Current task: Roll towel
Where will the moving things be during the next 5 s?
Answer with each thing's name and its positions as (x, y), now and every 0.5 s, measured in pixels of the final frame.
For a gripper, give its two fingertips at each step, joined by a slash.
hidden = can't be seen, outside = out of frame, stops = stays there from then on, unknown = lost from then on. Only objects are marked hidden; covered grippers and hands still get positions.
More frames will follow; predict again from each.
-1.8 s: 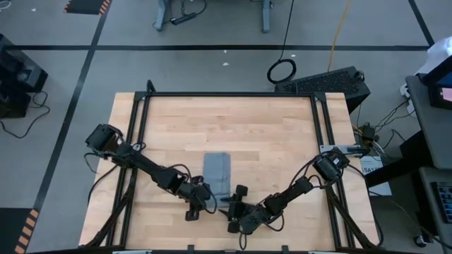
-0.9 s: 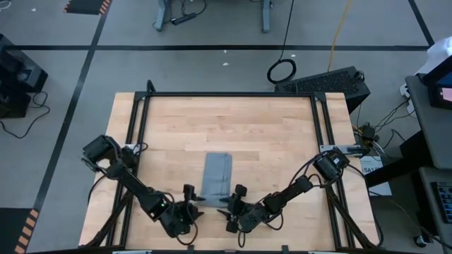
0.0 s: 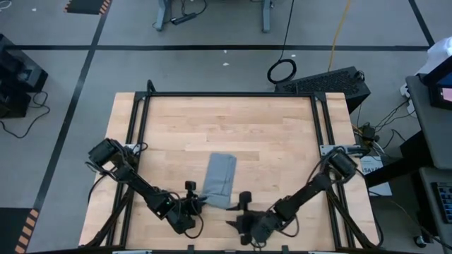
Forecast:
blue-gray towel: (219, 181) (217, 184) (216, 184) (217, 184) (219, 184) (218, 186) (216, 189) (217, 190) (218, 191) (219, 189) (221, 187)
robot's left gripper: (205, 200)/(205, 201) (203, 205)/(202, 207) (202, 204)/(202, 205) (203, 200)/(202, 205) (201, 194)/(199, 206) (206, 202)/(203, 210) (205, 207)/(205, 208) (208, 211)/(208, 212) (207, 210)/(207, 211) (209, 205)/(209, 209) (204, 199)/(201, 212)
robot's right gripper: (225, 221)/(225, 209) (221, 219)/(222, 205) (219, 213)/(221, 201) (219, 208)/(220, 204) (221, 207)/(222, 205) (222, 211)/(223, 209) (226, 216)/(226, 206) (224, 223)/(223, 212) (224, 218)/(224, 209) (223, 212)/(223, 209) (225, 209)/(225, 208)

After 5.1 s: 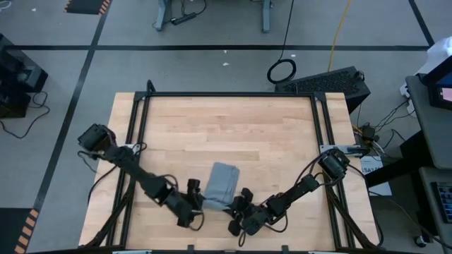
blue-gray towel: (221, 186) (222, 188) (222, 191) (222, 195) (223, 193) (224, 193) (224, 192) (224, 192) (224, 192) (220, 198) (219, 199)
robot's left gripper: (205, 200)/(202, 213) (206, 201)/(204, 212) (207, 203)/(206, 206) (205, 211)/(204, 213) (207, 207)/(206, 209) (209, 205)/(209, 207) (208, 197)/(204, 210) (207, 196)/(204, 211) (212, 194)/(208, 206) (208, 204)/(208, 205) (205, 211)/(204, 212)
robot's right gripper: (225, 209)/(225, 208) (224, 212)/(224, 212) (223, 213)/(224, 212) (229, 225)/(230, 214) (223, 224)/(224, 213) (226, 217)/(227, 209) (227, 215)/(229, 208) (228, 213)/(228, 210) (228, 213)/(228, 210) (228, 214)/(229, 211) (228, 228)/(229, 217)

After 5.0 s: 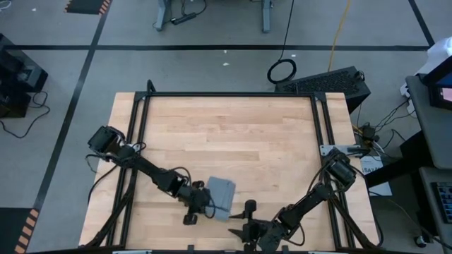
blue-gray towel: (219, 199) (223, 187) (220, 186) (219, 186) (218, 187) (217, 188) (216, 190) (217, 192) (218, 196) stops
robot's left gripper: (205, 211)/(204, 212) (211, 200)/(211, 201) (210, 199)/(210, 202) (208, 201)/(208, 202) (205, 201)/(204, 207) (198, 191)/(197, 202) (207, 195)/(204, 205) (204, 204)/(204, 205) (204, 210)/(204, 211) stops
robot's right gripper: (228, 228)/(229, 217) (226, 211)/(228, 202) (226, 204)/(227, 200) (226, 209)/(228, 198) (226, 205)/(227, 201) (226, 206)/(227, 204) (225, 209)/(226, 207) (224, 207)/(225, 205) (230, 219)/(231, 209) (225, 223)/(225, 212) (223, 227)/(222, 219)

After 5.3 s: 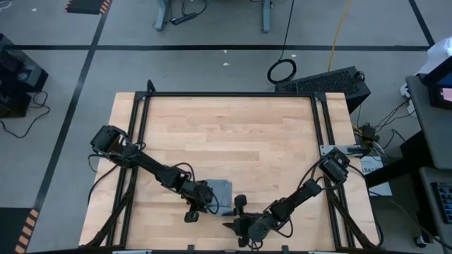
blue-gray towel: (218, 198) (217, 197) (216, 196) (215, 194) (214, 193) (212, 195) (210, 197) (210, 196) (210, 196) (211, 193) (211, 192)
robot's left gripper: (205, 210)/(205, 211) (205, 210)/(205, 211) (205, 209)/(205, 211) (205, 207)/(204, 211) (200, 191)/(199, 198) (200, 203)/(198, 210) (201, 204)/(200, 210) (201, 209)/(200, 210) (199, 209)/(199, 209) (199, 204)/(199, 204) (199, 203)/(199, 203)
robot's right gripper: (222, 223)/(222, 216) (223, 220)/(222, 210) (223, 215)/(224, 205) (223, 207)/(224, 200) (222, 206)/(223, 204) (220, 208)/(220, 207) (219, 208)/(219, 206) (218, 207)/(220, 203) (225, 224)/(223, 212) (221, 213)/(219, 205) (220, 207)/(219, 199)

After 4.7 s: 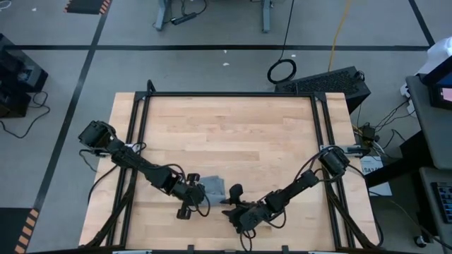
blue-gray towel: (211, 192) (211, 191) (209, 190) (207, 199) stops
robot's left gripper: (200, 202)/(200, 202) (199, 202)/(199, 202) (200, 199)/(200, 200) (199, 194)/(196, 203) (201, 202)/(199, 212) (196, 205)/(196, 206) stops
robot's right gripper: (221, 210)/(220, 202) (219, 205)/(218, 196) (219, 200)/(219, 194) (222, 210)/(222, 208) (220, 210)/(221, 208) (219, 209)/(220, 205) (224, 221)/(220, 212) (219, 217)/(217, 210) (217, 213)/(214, 206) (214, 207)/(211, 199) (216, 215)/(212, 208)

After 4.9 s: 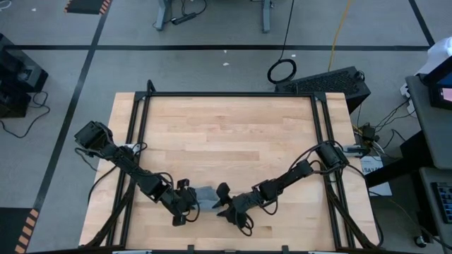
robot's left gripper: (194, 207)/(194, 209) (194, 208)/(194, 209) (194, 208)/(194, 209) (195, 206)/(195, 208) (195, 195)/(195, 207) (195, 196)/(194, 208) (197, 195)/(195, 206) (195, 197)/(194, 199) stops
robot's right gripper: (216, 214)/(212, 208) (215, 217)/(211, 210) (215, 213)/(211, 206) (214, 205)/(211, 198) (214, 203)/(213, 197) (215, 207)/(215, 204) (216, 208)/(216, 205) (216, 204)/(216, 201) (220, 212)/(216, 202) (216, 205)/(215, 194) (215, 202)/(215, 199)

